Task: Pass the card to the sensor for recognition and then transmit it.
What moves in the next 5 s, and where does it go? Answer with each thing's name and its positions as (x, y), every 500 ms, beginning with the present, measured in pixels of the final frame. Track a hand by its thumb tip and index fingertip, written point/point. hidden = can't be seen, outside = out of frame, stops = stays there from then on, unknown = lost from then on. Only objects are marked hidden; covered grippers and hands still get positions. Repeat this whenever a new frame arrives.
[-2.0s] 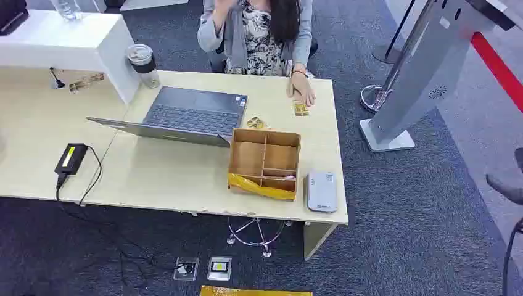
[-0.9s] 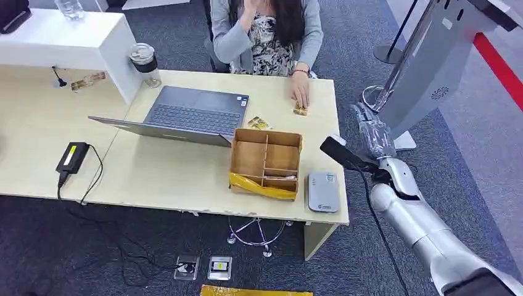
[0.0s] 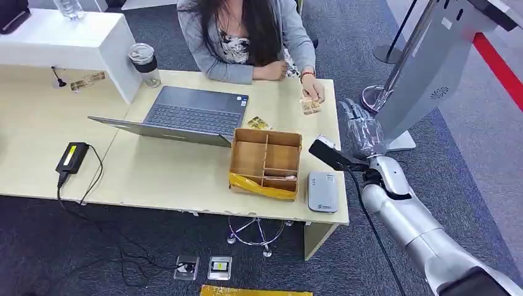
gold and brown card: (310, 105) (332, 137) (333, 135) (333, 129) (333, 148) (332, 166) (331, 176) (333, 173) (336, 170) (373, 117) (369, 77)
robot hand: (330, 147)/(340, 103) (330, 148)/(340, 103) (334, 143)/(339, 108) (335, 135)/(332, 121) (334, 153)/(329, 144) (332, 170)/(326, 163) (331, 180)/(324, 174) (333, 178)/(328, 171) (336, 175)/(331, 168) (374, 122)/(369, 114) (371, 82)/(364, 74)
human hand on the left: (282, 63)/(287, 68) (283, 63)/(288, 68) (282, 63)/(287, 69) (281, 63)/(286, 69) (278, 63)/(284, 68) (276, 63)/(282, 68) (275, 63)/(281, 68) (275, 63)/(281, 68) (275, 63)/(280, 68) (261, 62)/(266, 68) (263, 63)/(269, 69)
human hand on the right: (306, 97)/(315, 101) (320, 127)/(329, 131) (322, 129)/(332, 132) (321, 126)/(329, 126) (292, 118)/(295, 122) (276, 112)/(276, 119) (274, 110)/(273, 117) (273, 110)/(272, 117) (273, 110)/(272, 117) (274, 109)/(274, 117) (341, 83)/(347, 99)

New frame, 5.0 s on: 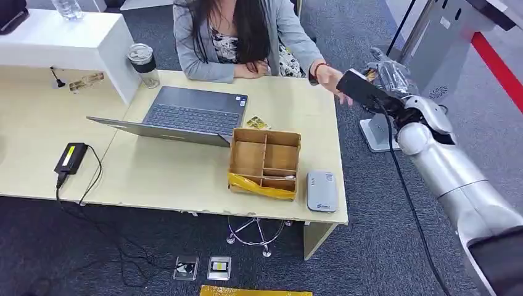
gold and brown card: (369, 77) (327, 94) (286, 107) (279, 104) stops
robot hand: (371, 82)/(364, 74) (333, 102)/(329, 87) (325, 129)/(326, 93) (362, 154)/(360, 123) (349, 194)/(372, 148) (328, 218)/(346, 170) (314, 207)/(336, 165) (303, 198)/(327, 153) (293, 194)/(317, 149) (285, 191)/(309, 147) (285, 193)/(308, 152)
human hand on the right: (341, 83)/(347, 99) (319, 88)/(318, 95) (276, 96)/(279, 101) (227, 80)/(221, 88) (212, 92)/(210, 106) (212, 91)/(209, 102) (214, 88)/(211, 97) (215, 87)/(213, 95) stops

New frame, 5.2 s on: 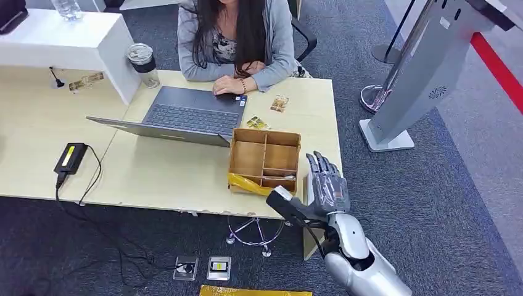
divided cardboard box: (264, 164) (264, 164) (264, 164) (264, 164) (264, 164) (264, 165) (262, 170) (259, 177) (258, 176) (262, 169) (266, 166)
robot hand: (284, 194)/(307, 155) (279, 192)/(301, 153) (274, 190)/(294, 150) (270, 188)/(289, 149) (269, 189)/(288, 151) (272, 186)/(286, 155) (283, 175)/(282, 168) (280, 180)/(282, 166) (275, 180)/(288, 139) (284, 159)/(300, 112) (289, 166)/(303, 119)
human hand on the right: (216, 86)/(214, 93) (216, 86)/(214, 93) (216, 86)/(214, 93) (216, 86)/(214, 93) (216, 86)/(214, 93) (216, 86)/(214, 93) (216, 86)/(214, 94) (223, 97)/(222, 107) (251, 140)/(254, 155) (253, 132)/(260, 142) (255, 130)/(263, 140)

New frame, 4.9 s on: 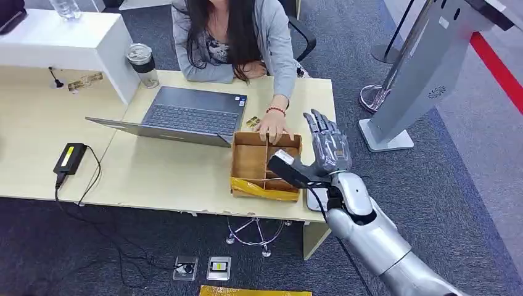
robot hand: (290, 159)/(305, 114) (284, 184)/(298, 135) (280, 192)/(296, 144) (277, 193)/(294, 146) (270, 196)/(284, 148) (269, 197)/(282, 151) (272, 195)/(289, 153) (271, 194)/(287, 152) (267, 194)/(280, 150) (262, 197)/(274, 152) (262, 201)/(272, 157)
human hand on the left: (261, 63)/(266, 69) (261, 63)/(266, 69) (252, 65)/(257, 71) (213, 77)/(207, 85) (196, 79)/(184, 88) (235, 63)/(239, 72) (246, 66)/(252, 71) stops
human hand on the right: (256, 130)/(263, 141) (254, 130)/(263, 140) (244, 118)/(251, 129) (228, 98)/(235, 113) (230, 95)/(240, 114) (234, 95)/(242, 116) (231, 99)/(237, 119) (224, 105)/(230, 127) (221, 107)/(227, 130) (223, 104)/(228, 121) (225, 105)/(229, 121)

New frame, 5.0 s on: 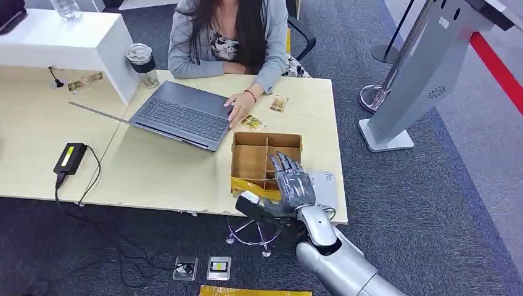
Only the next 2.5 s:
robot hand: (261, 201)/(272, 157) (267, 201)/(273, 163) (272, 192)/(271, 172) (275, 184)/(270, 178) (281, 159)/(276, 153) (290, 114)/(283, 112)
human hand on the right: (225, 105)/(229, 121) (225, 105)/(229, 121) (226, 105)/(230, 122) (226, 105)/(230, 122) (230, 104)/(231, 118) (236, 101)/(235, 111)

